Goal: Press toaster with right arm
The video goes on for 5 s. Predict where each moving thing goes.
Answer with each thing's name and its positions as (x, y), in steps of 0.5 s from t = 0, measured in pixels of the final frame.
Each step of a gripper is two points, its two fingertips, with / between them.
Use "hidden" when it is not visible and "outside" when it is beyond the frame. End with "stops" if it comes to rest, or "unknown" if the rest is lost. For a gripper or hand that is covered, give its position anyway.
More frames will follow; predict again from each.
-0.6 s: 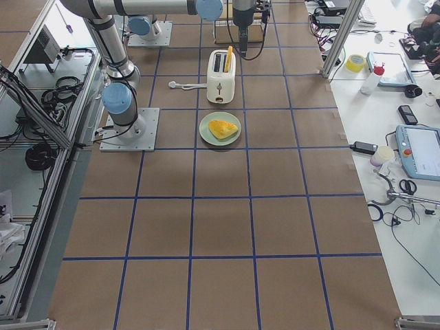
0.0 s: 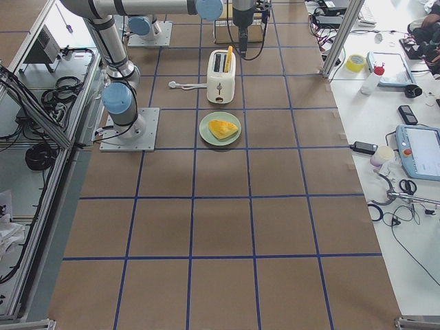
robot gripper: (243, 56)/(244, 56) (237, 65)/(238, 65) (231, 75)/(232, 75) (224, 83)/(226, 83) (219, 87)/(220, 87) (219, 87)/(220, 87) (219, 87)/(220, 87) (219, 88)/(220, 88) (219, 89)/(220, 89) stops

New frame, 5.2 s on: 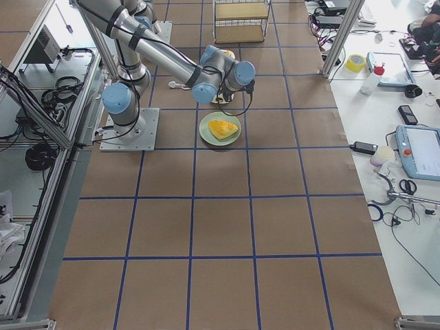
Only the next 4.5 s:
robot gripper: (219, 93)/(220, 93) (219, 94)/(220, 94) (219, 95)/(220, 95) (219, 96)/(220, 96) (221, 97)/(222, 97) (224, 95)/(226, 95) (231, 82)/(233, 82) (236, 70)/(238, 70) (239, 60)/(242, 60) (242, 52)/(244, 52)

